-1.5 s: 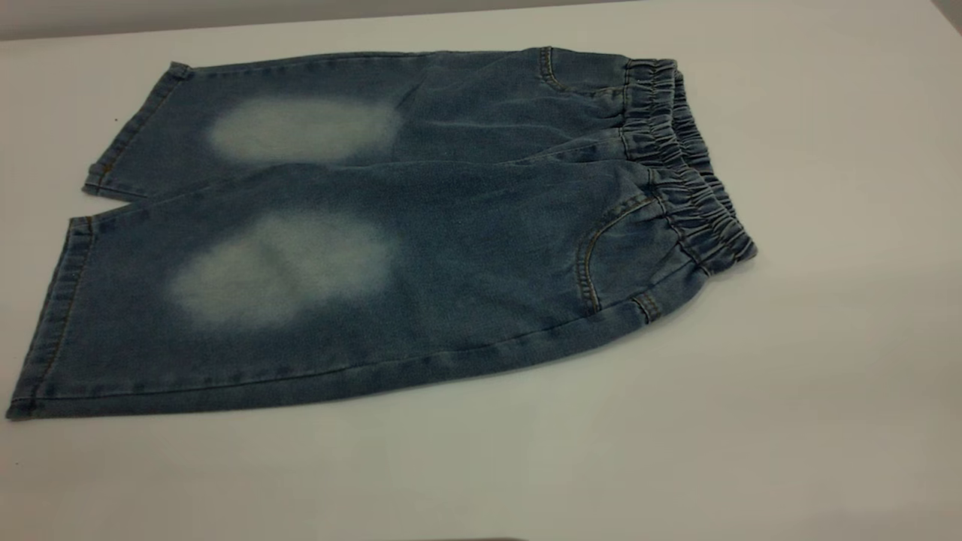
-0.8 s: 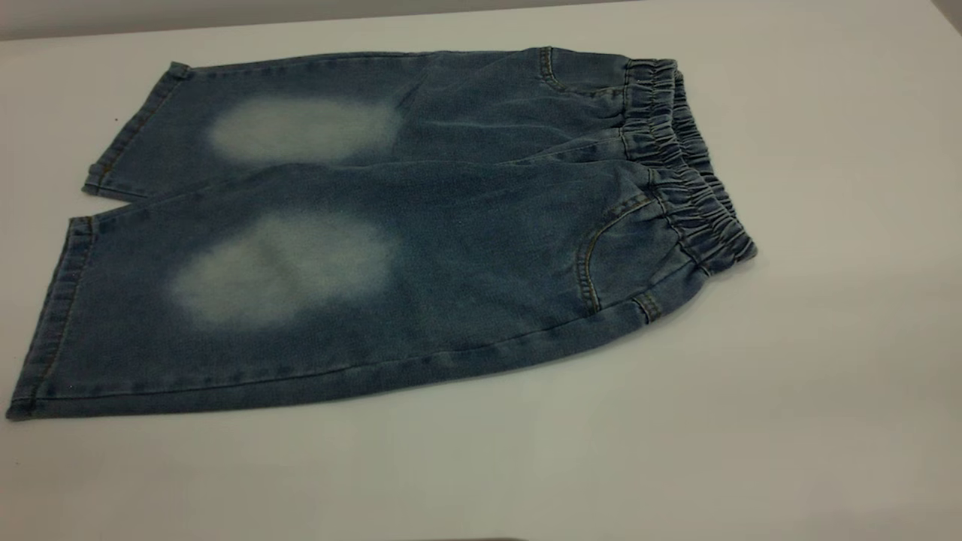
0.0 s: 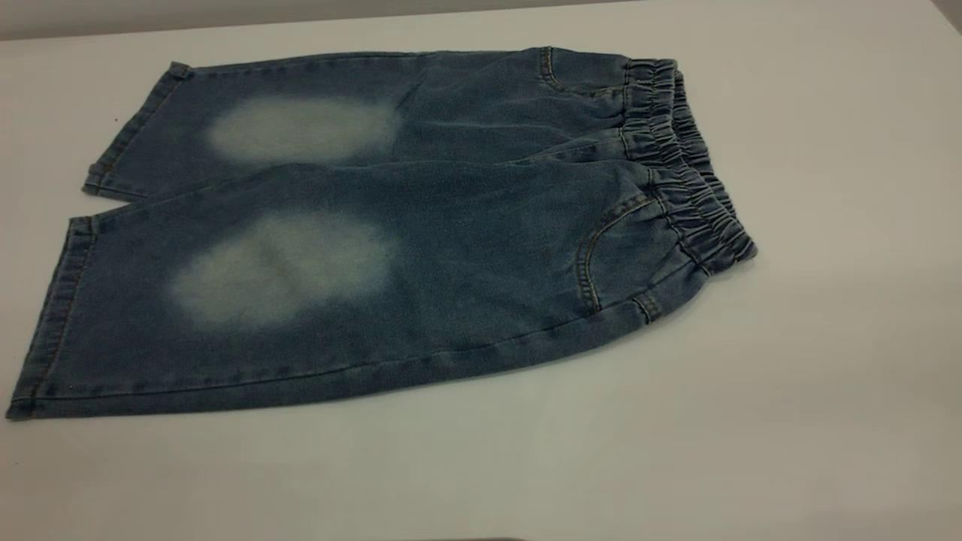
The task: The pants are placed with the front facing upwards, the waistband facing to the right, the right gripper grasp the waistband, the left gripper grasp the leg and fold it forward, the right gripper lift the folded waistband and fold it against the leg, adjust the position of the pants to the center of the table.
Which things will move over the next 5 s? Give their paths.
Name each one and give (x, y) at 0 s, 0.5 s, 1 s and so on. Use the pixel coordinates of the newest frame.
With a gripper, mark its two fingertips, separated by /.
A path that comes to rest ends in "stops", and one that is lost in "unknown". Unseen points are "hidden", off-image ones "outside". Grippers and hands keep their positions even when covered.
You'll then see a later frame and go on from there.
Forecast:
robot's left gripper: outside outside outside outside outside (4, 134)/(50, 128) (14, 142)/(61, 137) (14, 139)/(61, 134) (13, 137)/(61, 132) (13, 136)/(61, 133) outside
robot's right gripper: outside outside outside outside (908, 115)/outside (759, 190)/(807, 223) (717, 225)/(763, 260) (711, 225)/(756, 258) (688, 235)/(730, 270) (673, 233)/(705, 264) (690, 254)/(693, 257)

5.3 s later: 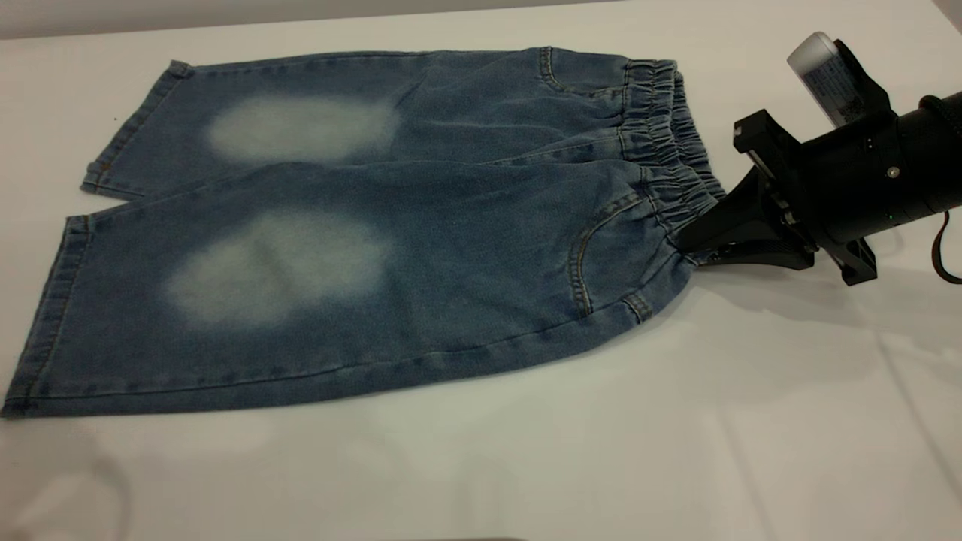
blue denim pants: (373, 222) (372, 222) (371, 222) (371, 222) (371, 222) (372, 221) (387, 184) (422, 215) (463, 203) (501, 164) (513, 160)
robot's left gripper: outside outside outside outside/(8, 405) (35, 372)/(46, 420) (53, 382)/(60, 411) (51, 343)/(52, 346) (70, 274)/(71, 277) (87, 194)/(89, 198) (164, 13)/(167, 16) (267, 33)/(270, 37)
robot's right gripper: (684, 249)/(686, 252) (683, 248)/(686, 251) (683, 248)/(686, 251) (683, 248)/(686, 251) (682, 248)/(685, 251) (679, 246)/(682, 250) (701, 225)/(704, 229) (757, 203)/(760, 208) (804, 160)/(808, 166) (820, 137)/(822, 144) (799, 150)/(802, 156)

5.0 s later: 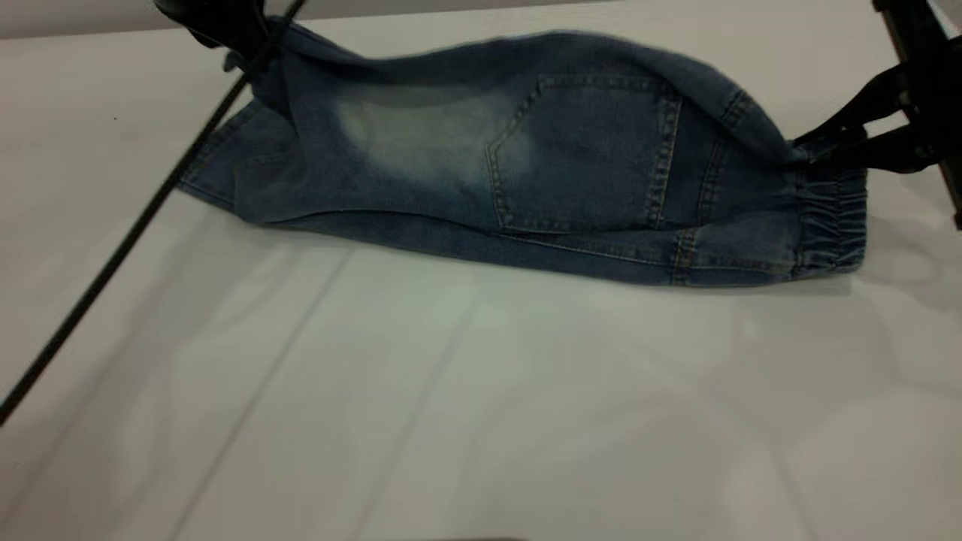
blue denim pants: (514, 159) (502, 166) (511, 170) (520, 174) (520, 172) (520, 170) (516, 167) (508, 161) (529, 136) (561, 118) (589, 133)
robot's left gripper: (263, 30)/(266, 34) outside (257, 41)/(267, 56) (241, 15)/(264, 32) (222, 11)/(252, 29) outside/(312, 17) (331, 4)/(359, 24) (356, 11)/(384, 33) (435, 101)/(461, 123) (569, 187)/(593, 212) (582, 134)/(609, 159)
robot's right gripper: (802, 147)/(804, 153) (793, 146)/(796, 153) (792, 133)/(796, 144) (820, 140)/(829, 169) (766, 78)/(782, 134) (770, 207)/(813, 254) (779, 205)/(833, 250) (769, 204)/(801, 238) (789, 68)/(794, 72) outside outside

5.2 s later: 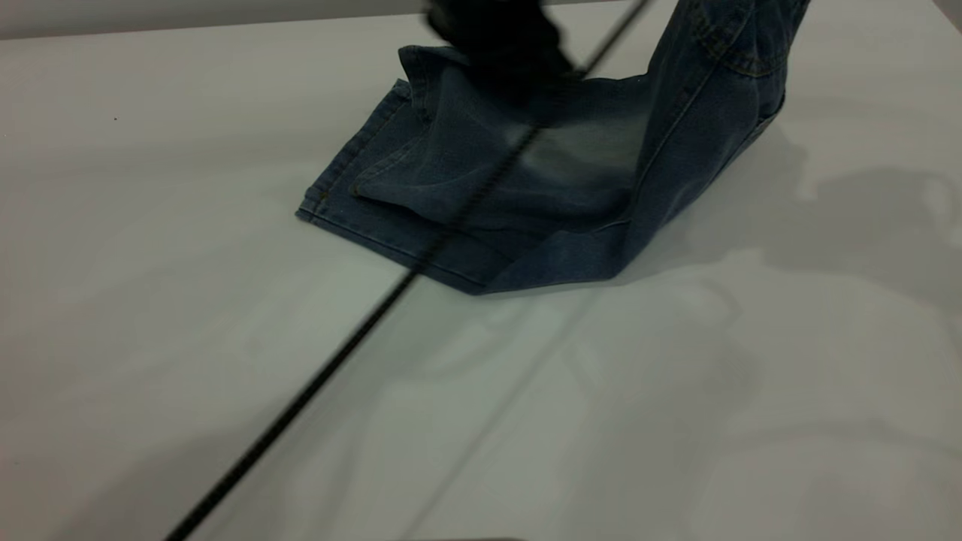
blue denim pants: (598, 138) (587, 135) (580, 145) (571, 162) (544, 178) (523, 184) (515, 186) (511, 186) (511, 186) (510, 189) (512, 194)
robot's left gripper: (527, 73)/(553, 98) (432, 165)/(455, 188) (502, 191)/(523, 216) outside outside outside outside outside outside outside outside
robot's right gripper: outside outside outside outside outside (427, 77)/(447, 80) (283, 67)/(356, 74) (361, 76)/(432, 83) (336, 158)/(397, 182) (358, 219)/(413, 244) (391, 281)/(454, 273)

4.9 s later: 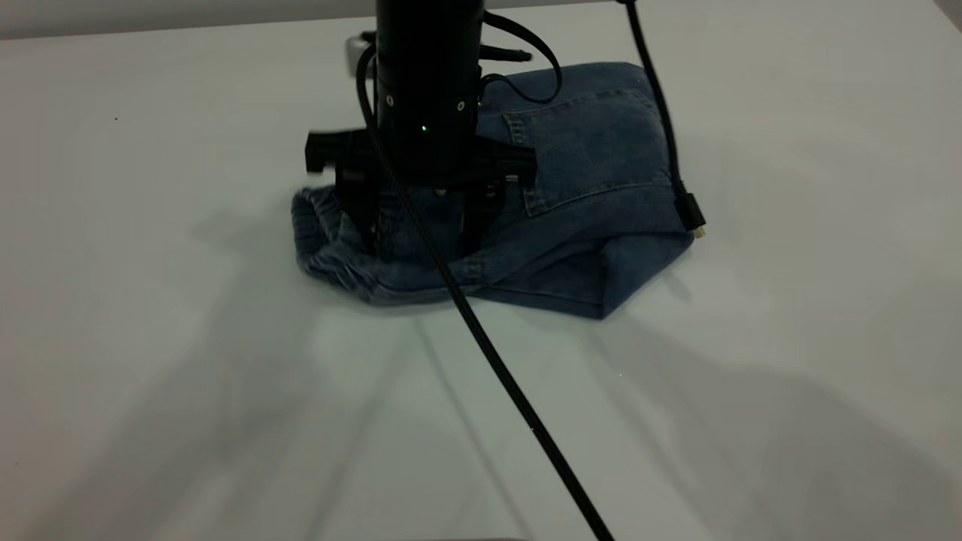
robot's right gripper: (379, 265)/(442, 267) (432, 279)/(491, 255) outside outside stops

